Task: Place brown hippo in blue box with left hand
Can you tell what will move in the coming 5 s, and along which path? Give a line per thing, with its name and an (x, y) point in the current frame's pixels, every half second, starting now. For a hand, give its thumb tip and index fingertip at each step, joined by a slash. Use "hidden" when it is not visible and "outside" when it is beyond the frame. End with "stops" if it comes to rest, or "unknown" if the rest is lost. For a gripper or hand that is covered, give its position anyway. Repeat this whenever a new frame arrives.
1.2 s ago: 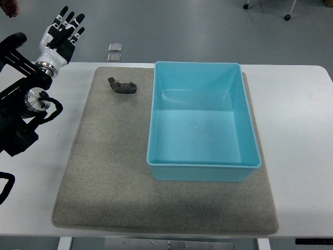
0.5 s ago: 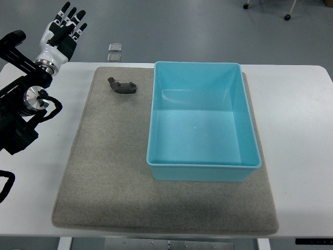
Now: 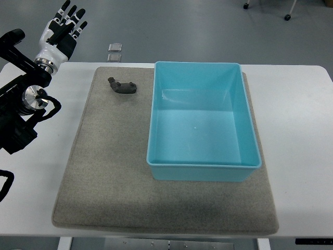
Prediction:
black and white robot hand: (83, 10)/(69, 1) (101, 19)/(89, 2) (116, 31)/(107, 6) (121, 56)/(121, 27) (125, 82)/(135, 47) (122, 94)/(135, 60) (120, 96)/(133, 64) (122, 96)/(133, 69) (122, 97)/(132, 79) (123, 96)/(131, 82) (124, 90)/(130, 79)

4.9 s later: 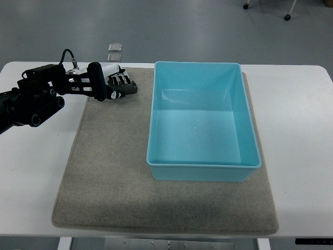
brown toy hippo: (124, 88) (126, 67) (174, 51) (215, 113) (217, 145) stops
black and white robot hand: (124, 95)/(130, 84) (126, 75)/(132, 63) (173, 60)/(183, 46) (210, 121)/(225, 110) (210, 151)/(229, 141) (211, 137)/(238, 116) (220, 99)/(253, 56) (173, 56)/(178, 28) (124, 12)/(100, 1) (111, 19)/(91, 6) (105, 25)/(86, 13)

